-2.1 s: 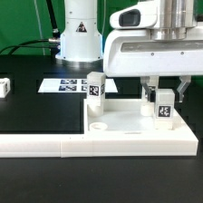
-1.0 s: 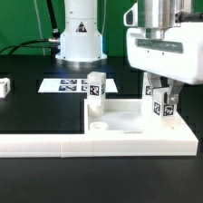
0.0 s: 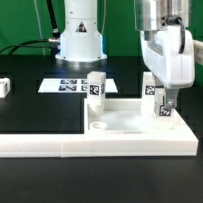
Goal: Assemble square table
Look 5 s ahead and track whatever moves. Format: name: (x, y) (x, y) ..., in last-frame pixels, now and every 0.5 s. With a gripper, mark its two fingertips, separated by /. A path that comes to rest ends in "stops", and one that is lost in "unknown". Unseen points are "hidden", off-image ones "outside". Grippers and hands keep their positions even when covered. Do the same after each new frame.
white square tabletop: (132, 118) (132, 118) (132, 118) (131, 118) (128, 118) (125, 118) (123, 119) stops
white table leg with markers: (165, 109) (165, 109) (165, 109) (164, 109) (160, 110) (158, 110) (156, 111) stops
white table leg with markers: (96, 94) (96, 94) (96, 94) (96, 94) (95, 93) (93, 94) (91, 94) stops
gripper: (161, 96)/(170, 106) (154, 96)/(180, 104) (148, 96)/(185, 101) (143, 99)/(182, 99) (152, 99)/(170, 99) (149, 99)/(167, 100) (136, 78)/(168, 78) (105, 68)/(144, 66) (99, 70)/(137, 68) (78, 73)/(116, 71) (53, 73)/(90, 73)

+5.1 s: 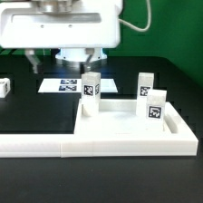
gripper: (45, 73)/(81, 73) (1, 76)/(36, 77) outside/(25, 78) outside/(9, 83) outside/(9, 82) outside/(5, 81) outside/(5, 82) outside/(10, 83) outside/(10, 87) outside/(16, 83) outside/(12, 84)

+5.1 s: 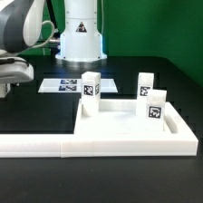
white table leg with markers: (3, 88) (4, 88) (5, 87) (9, 81) (15, 71) (14, 71) (11, 69) (12, 71) (25, 73) (33, 74) (49, 74)
gripper: outside/(12, 85) outside/(10, 86) outside/(8, 87) (5, 78)/(16, 77) (7, 73)/(20, 71) (8, 74)/(21, 72) (2, 72)/(16, 71) (4, 74)/(19, 73) (22, 75)/(37, 74) (22, 75)/(38, 74) (47, 76)/(63, 74)

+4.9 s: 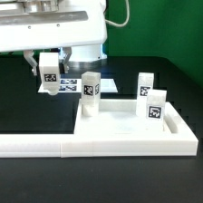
white table leg with markers: (50, 74) (45, 76) (64, 80) (72, 82) (73, 86) (71, 89) (74, 90) (79, 90) (80, 93) (85, 96) (89, 98)
gripper: (43, 75)/(59, 73) (40, 77)/(57, 76) (53, 78)/(70, 78) (62, 83)/(80, 82) (65, 87)/(83, 87) (64, 90)/(82, 89) (62, 91)/(80, 91) (69, 90)/(87, 90) (69, 92)/(87, 92) (74, 98)/(91, 96) (80, 98)/(97, 97)

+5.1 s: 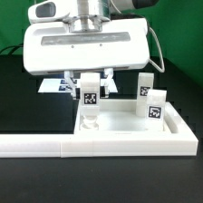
white table leg with markers: (90, 98) (89, 105) (90, 109) (89, 109) stops
gripper: (82, 100)/(99, 99) (80, 105)/(97, 104) (81, 110)/(98, 109) (80, 111)/(97, 110) (69, 111)/(107, 110) (69, 100)/(109, 98) (73, 99)/(113, 94) (76, 96)/(115, 91) (72, 97)/(111, 93) (70, 98)/(107, 97) (71, 100)/(108, 98)

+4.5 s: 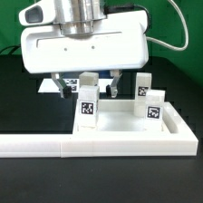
white square tabletop: (121, 119) (121, 119) (124, 119) (127, 118) (128, 118) (128, 118) (128, 118) (128, 118) (128, 118) (126, 119) (127, 118)
white table leg with markers: (154, 111) (154, 111) (159, 109) (162, 108) (162, 108) (163, 108) (163, 108) (163, 108) (162, 108) (160, 109) (162, 108)
white table leg with markers: (88, 109) (88, 109) (91, 109) (94, 109) (98, 109) (99, 109) (99, 110) (99, 110) (98, 110) stops
gripper: (70, 98)/(107, 97) (71, 100)/(108, 98) (81, 100)/(98, 99) (89, 99)/(103, 100) (98, 98)/(105, 101) (99, 98)/(106, 102) (88, 99)/(116, 102) (75, 101)/(114, 100) (76, 102)/(113, 98) (84, 101)/(107, 99) (90, 100)/(107, 100)

